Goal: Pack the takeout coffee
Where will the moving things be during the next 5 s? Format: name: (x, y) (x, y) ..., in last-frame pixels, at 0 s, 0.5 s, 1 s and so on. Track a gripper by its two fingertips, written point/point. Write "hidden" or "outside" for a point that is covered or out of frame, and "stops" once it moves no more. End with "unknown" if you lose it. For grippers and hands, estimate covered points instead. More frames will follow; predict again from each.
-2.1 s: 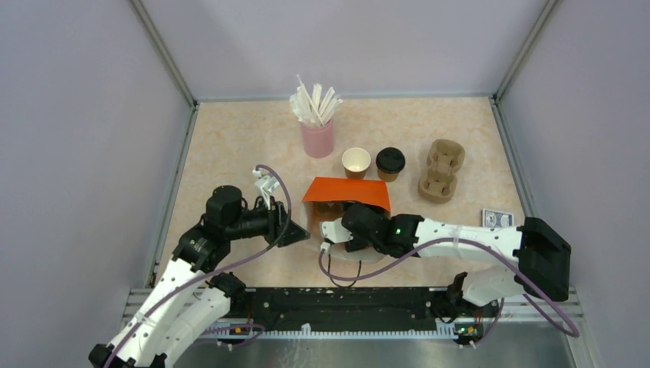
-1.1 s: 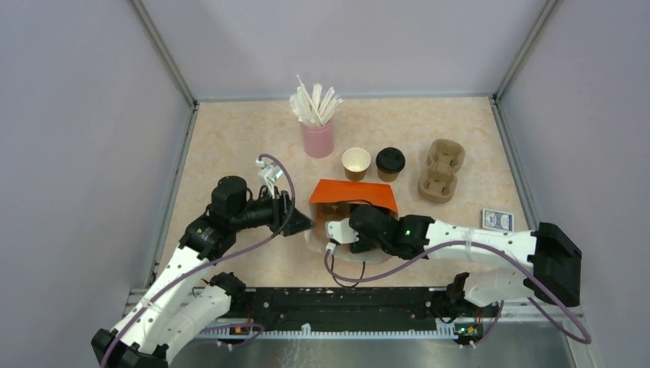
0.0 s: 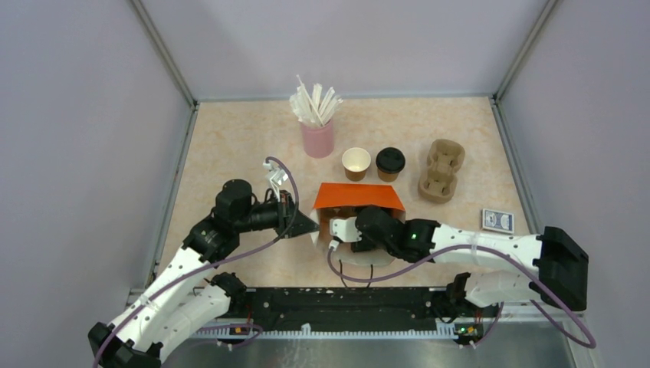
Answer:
robot's left gripper: (319, 226)/(319, 226) (319, 225)/(319, 226) (319, 225)/(319, 225) (319, 225)/(320, 225) (320, 225)/(320, 225) (321, 221)/(321, 222) (321, 219)/(322, 220) (322, 211)/(322, 212) (322, 207)/(322, 207) (317, 202)/(317, 202) (306, 208)/(306, 208)
robot's right gripper: (371, 227)/(372, 204) (376, 230)/(376, 204) (373, 234)/(372, 204) (371, 234)/(370, 204) (371, 234)/(370, 204) (366, 234)/(367, 205) (357, 230)/(360, 200) (351, 224)/(358, 193) (345, 205)/(362, 174) (337, 179)/(366, 150) (380, 111)/(415, 106)

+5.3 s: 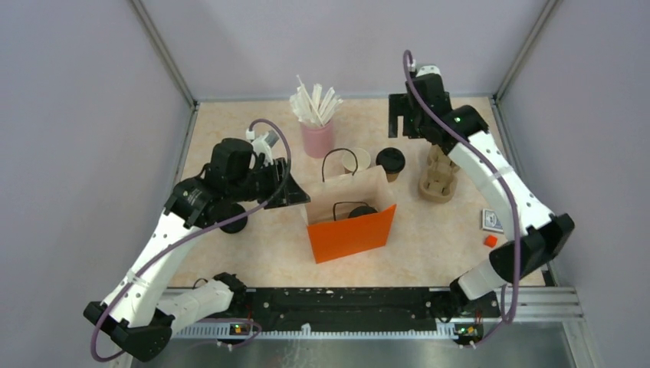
brown cup with black lid: (390, 164) (390, 164) (390, 164) (390, 164) (390, 164) (390, 164) (391, 158) (400, 133) (338, 137) hidden hidden
robot's left gripper: (301, 200)/(309, 198) (290, 190)/(314, 187) (289, 188)/(314, 184) (290, 188)/(316, 184) (292, 189)/(318, 187) (293, 189)/(317, 187) (293, 186)/(314, 185) (279, 174)/(306, 175) (238, 187)/(270, 178) (169, 194)/(195, 173) (147, 190)/(172, 168)
robot's right gripper: (395, 127)/(427, 125) (383, 158)/(408, 153) (379, 159)/(405, 153) (378, 158)/(404, 153) (379, 160)/(403, 155) (379, 162)/(402, 157) (381, 159)/(403, 153) (392, 147)/(416, 143) (344, 127)/(370, 114) (260, 198)/(279, 170) (279, 255)/(288, 227)

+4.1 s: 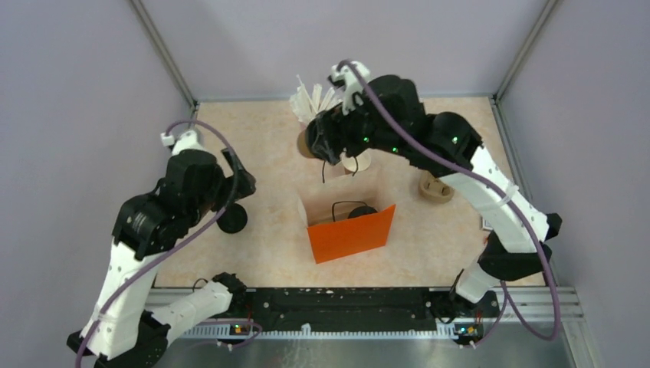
brown cup with black lid: (316, 141) hidden hidden hidden hidden (279, 253) stops
robot's left gripper: (220, 192)/(252, 178) (166, 194)/(192, 172) (144, 188)/(168, 166) (151, 187)/(178, 167) (159, 185)/(188, 168) (193, 180)/(226, 168) (256, 234)/(285, 232) (265, 251)/(292, 248) (263, 248)/(290, 246) (268, 251)/(295, 252) (267, 240)/(296, 241)
robot's right gripper: (317, 145)/(341, 128) (258, 214)/(275, 186) (278, 257)/(286, 229) (277, 267)/(282, 239) (275, 267)/(282, 233) (283, 188)/(307, 159) (330, 153)/(363, 135) (380, 137)/(416, 125) (372, 142)/(408, 129) stops

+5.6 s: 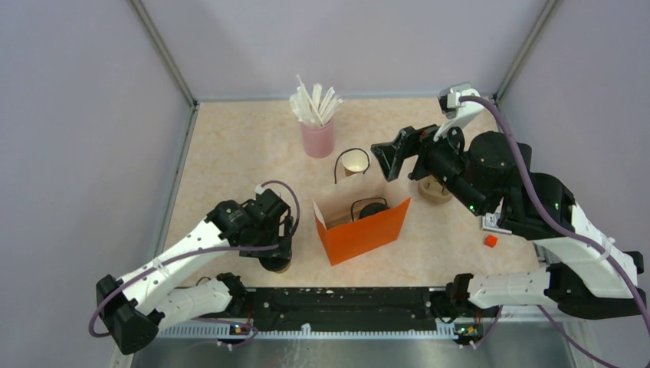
orange paper bag: (361, 216) (361, 216) (361, 216) (363, 213) (366, 211) (369, 208) (365, 208) (362, 208) (344, 202) stops
brown cup with black lid: (275, 256) (277, 256) (277, 256) (287, 227) (296, 197) (305, 167) (317, 163) (330, 161) (324, 156) (335, 172) (336, 188)
brown cup with black lid: (373, 216) (373, 216) (373, 216) (376, 216) (379, 216) (383, 216) (379, 214) (376, 213) (363, 200) (357, 203) (358, 205)
cardboard cup carrier: (359, 227) (359, 227) (359, 227) hidden hidden hidden hidden (359, 219) (344, 211) stops
robot's left gripper: (260, 255)/(287, 256) (261, 253)/(289, 255) (262, 252)/(289, 254) (263, 249)/(289, 252) (276, 194)/(301, 203) (279, 159)/(303, 175) (297, 155)/(318, 175) (305, 149)/(323, 173) (297, 144)/(316, 170) (309, 158)/(324, 183) (316, 177)/(330, 204)
robot's right gripper: (375, 144)/(410, 132) (375, 144)/(410, 132) (375, 144)/(410, 132) (374, 150)/(409, 140) (396, 149)/(430, 150) (398, 170)/(425, 169) (407, 189)/(415, 188) (400, 185)/(400, 185) (378, 176)/(378, 176) (379, 182)/(380, 182) (379, 186)/(379, 186)

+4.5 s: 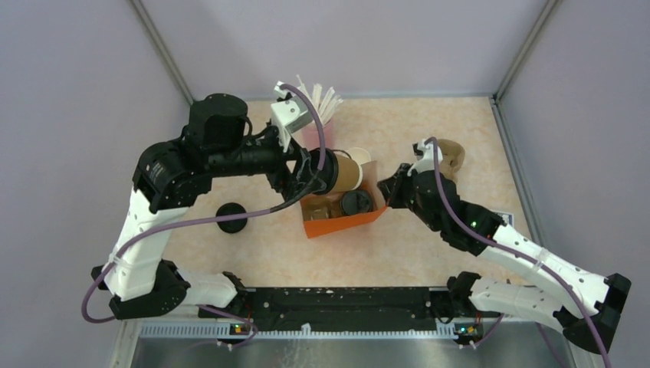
orange paper bag: (343, 200) (343, 201) (344, 203) (345, 205) (347, 208) (349, 210) (351, 211) (354, 216) (355, 221) (352, 217) (352, 207)
brown cup with black lid: (336, 173) (336, 189) (337, 200) (335, 210) (334, 217) hidden hidden hidden hidden hidden hidden
brown cup with black lid: (356, 203) (358, 205) (360, 207) (360, 209) (361, 211) (366, 215) (369, 217) (369, 221) (370, 223) hidden hidden
robot's left gripper: (309, 158)/(324, 184) (316, 178)/(331, 205) (318, 178)/(333, 205) (324, 191)/(338, 219) (327, 199)/(339, 227) (321, 199)/(333, 227) (325, 196)/(337, 224) (333, 208)/(345, 235) (337, 220)/(349, 247) (328, 217)/(343, 243) (319, 197)/(334, 223)
robot's right gripper: (379, 182)/(380, 182) (379, 186)/(379, 186) (380, 190)/(381, 190) (382, 194)/(387, 193) (379, 182)/(387, 181) (390, 187)/(390, 187) (386, 189)/(386, 189) (390, 199)/(390, 199) (390, 206)/(391, 206) (385, 184)/(385, 184) (387, 187)/(387, 187)

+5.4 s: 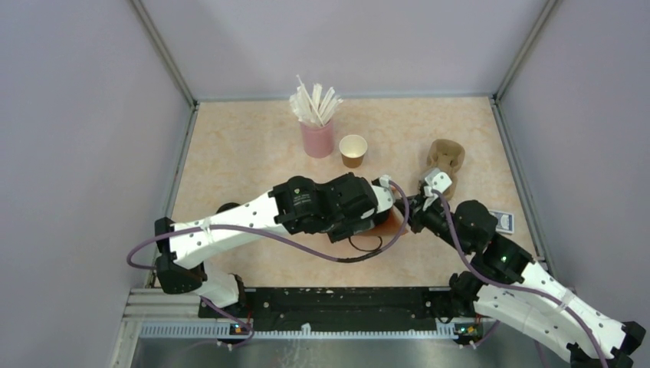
robot's left gripper: (329, 197)/(341, 224) (329, 196)/(341, 223) (331, 199)/(341, 227) (333, 203)/(341, 232) (330, 201)/(334, 232) (334, 208)/(332, 239) (328, 205)/(327, 235) (329, 207)/(328, 236) (327, 210)/(327, 239) (330, 203)/(330, 230) (330, 199)/(331, 227)
robot's right gripper: (393, 199)/(393, 199) (391, 199)/(391, 199) (392, 202)/(392, 202) (391, 204)/(391, 204) (391, 205)/(391, 204) (389, 206)/(390, 206) (387, 209)/(387, 209) (388, 211)/(388, 211) (388, 217)/(388, 217) (386, 216)/(386, 216) (388, 208)/(390, 208)

